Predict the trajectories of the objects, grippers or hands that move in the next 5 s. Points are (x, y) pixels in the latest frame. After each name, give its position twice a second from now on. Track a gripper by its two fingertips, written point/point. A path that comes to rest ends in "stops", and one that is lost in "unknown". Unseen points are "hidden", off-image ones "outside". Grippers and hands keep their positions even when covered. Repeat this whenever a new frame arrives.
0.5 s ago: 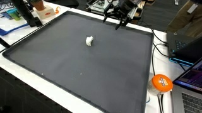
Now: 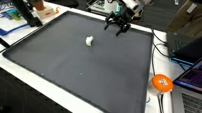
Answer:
gripper: (105, 29)/(116, 35) (104, 27)/(114, 33) (104, 28)/(114, 34) (94, 28)/(107, 33) (92, 28)/(106, 30) (95, 28)/(108, 28) (94, 27)/(107, 27) (88, 28)/(101, 30) (86, 26)/(99, 29) (89, 23)/(103, 25) (89, 18)/(104, 19)

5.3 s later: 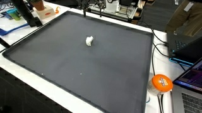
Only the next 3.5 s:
gripper: (86, 17)/(101, 17) (85, 29)/(97, 26) (86, 34)/(97, 30) (79, 33)/(91, 29) (77, 31)/(89, 28) (77, 23)/(91, 22) (78, 15)/(93, 17) (77, 16)/(92, 18)

